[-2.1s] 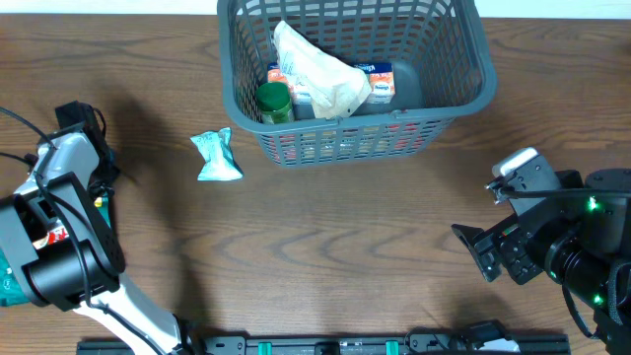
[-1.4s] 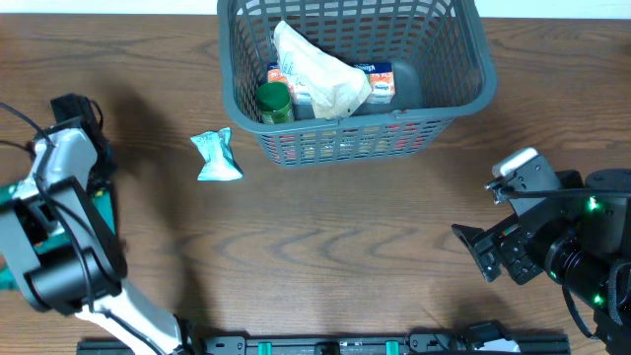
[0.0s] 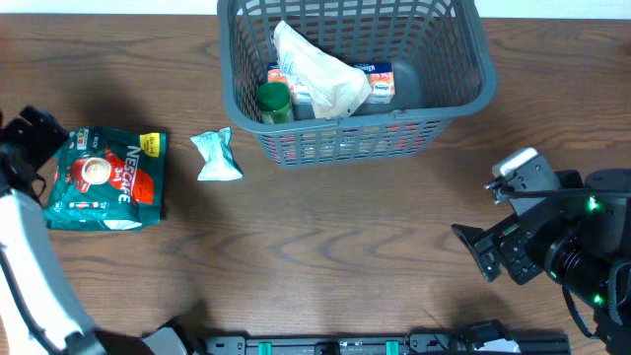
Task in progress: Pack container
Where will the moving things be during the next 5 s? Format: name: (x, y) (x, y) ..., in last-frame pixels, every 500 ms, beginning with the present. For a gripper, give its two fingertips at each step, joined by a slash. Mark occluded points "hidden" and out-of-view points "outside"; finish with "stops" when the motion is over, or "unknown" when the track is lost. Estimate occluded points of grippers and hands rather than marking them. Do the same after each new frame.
green Nescafe bag: (106, 178) (106, 178) (108, 177) (111, 171) (108, 157) (83, 87) (108, 26) (218, 17) (314, 29) (323, 37) (347, 93)
robot's left gripper: outside/(50, 122) (44, 170)/(89, 146) (60, 175)/(100, 156) (87, 160)/(93, 157) (92, 149)/(98, 146) (29, 61)/(38, 59) outside outside outside outside (82, 32)/(142, 36)

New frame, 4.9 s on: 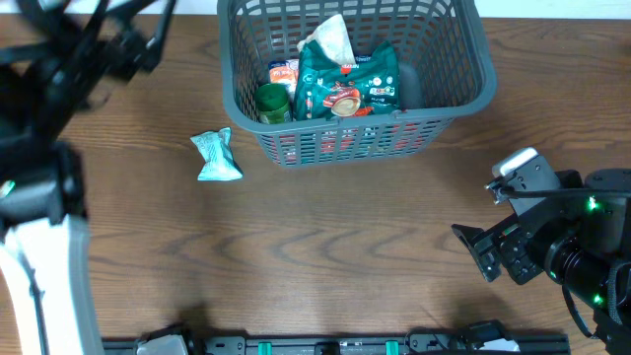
small light teal packet: (217, 155) (217, 155) (217, 155) (217, 155) (211, 155) (205, 154) (197, 136) (121, 34) (219, 42) (268, 88) (286, 142)
robot's left gripper: outside/(162, 8) (99, 104)/(148, 94) (156, 133)/(201, 129) (185, 149)/(228, 150) (191, 154)/(216, 154) (200, 152)/(203, 152) (191, 132)/(191, 132) (125, 35)/(126, 35) (235, 44)/(236, 44) (233, 43)/(280, 54) (178, 53)/(244, 65)

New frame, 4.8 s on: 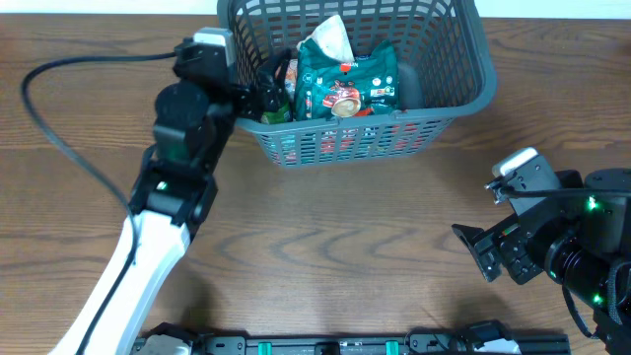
robot's left gripper: (219, 38)/(278, 53) (122, 108)/(194, 113) (124, 137)/(194, 142) (116, 178)/(183, 177) (97, 247)/(156, 225) (124, 225)/(172, 206) stops
robot's right gripper: (465, 222)/(527, 183) (465, 222)/(528, 183) (465, 222)/(527, 183) (465, 222)/(527, 182) (465, 222)/(527, 183) (465, 222)/(528, 183) (465, 222)/(528, 182) (465, 222)/(528, 182) (465, 222)/(527, 183) (430, 206)/(488, 166) (400, 231)/(445, 210)

